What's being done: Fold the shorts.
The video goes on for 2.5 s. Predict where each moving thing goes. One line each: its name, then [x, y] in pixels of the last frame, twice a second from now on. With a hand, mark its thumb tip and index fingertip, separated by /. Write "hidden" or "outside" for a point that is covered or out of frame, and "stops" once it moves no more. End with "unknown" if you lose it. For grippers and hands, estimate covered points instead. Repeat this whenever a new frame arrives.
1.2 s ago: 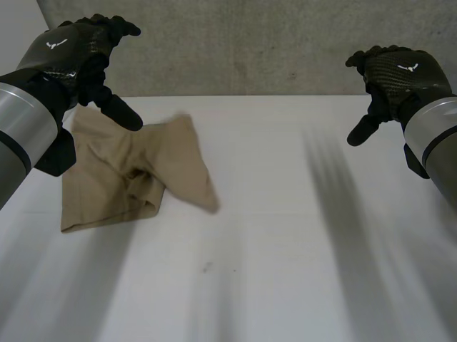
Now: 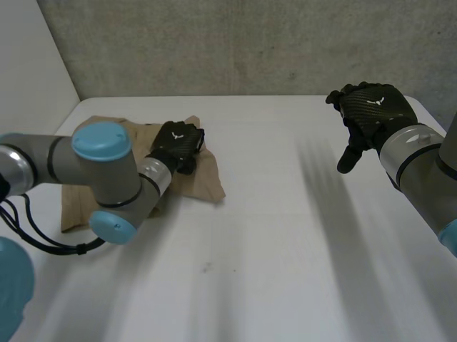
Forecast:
tan shorts: [134, 170] [144, 181] [154, 191] [174, 185] [241, 209] [274, 229]
left robot hand: [192, 166]/[202, 138] [172, 138]/[179, 115] [151, 109]/[156, 91] [148, 111]/[154, 94] [157, 153]/[169, 118] [162, 218]/[178, 170]
right robot hand: [341, 169]/[328, 101] [281, 201]/[265, 135] [221, 232]/[203, 168] [263, 179]/[260, 150] [320, 141]/[314, 122] [334, 157]/[325, 136]

